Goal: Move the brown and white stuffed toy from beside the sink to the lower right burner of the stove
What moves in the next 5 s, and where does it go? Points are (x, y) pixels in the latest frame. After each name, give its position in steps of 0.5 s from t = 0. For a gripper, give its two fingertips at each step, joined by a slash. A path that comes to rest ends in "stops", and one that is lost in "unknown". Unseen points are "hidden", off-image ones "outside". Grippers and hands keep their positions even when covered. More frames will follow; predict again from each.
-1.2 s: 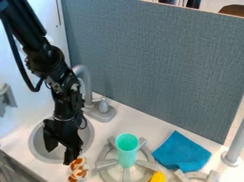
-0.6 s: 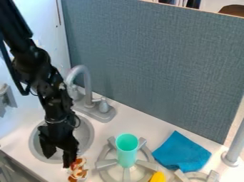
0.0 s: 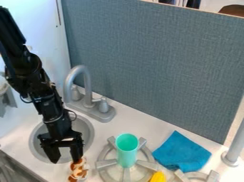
brown and white stuffed toy: (78, 170) (80, 172) (82, 170) (76, 173) (71, 156) (122, 159) (157, 168) (182, 177) (185, 178) (186, 180) hidden
black robot gripper: (55, 162)/(77, 161) (60, 169)/(82, 165) (67, 168)/(84, 164) (65, 170)/(78, 167) (65, 145)/(78, 151) (118, 142)/(130, 156) (159, 157)/(168, 169) (191, 173)/(196, 181) (198, 176)/(203, 181) (201, 178)/(205, 181) outside

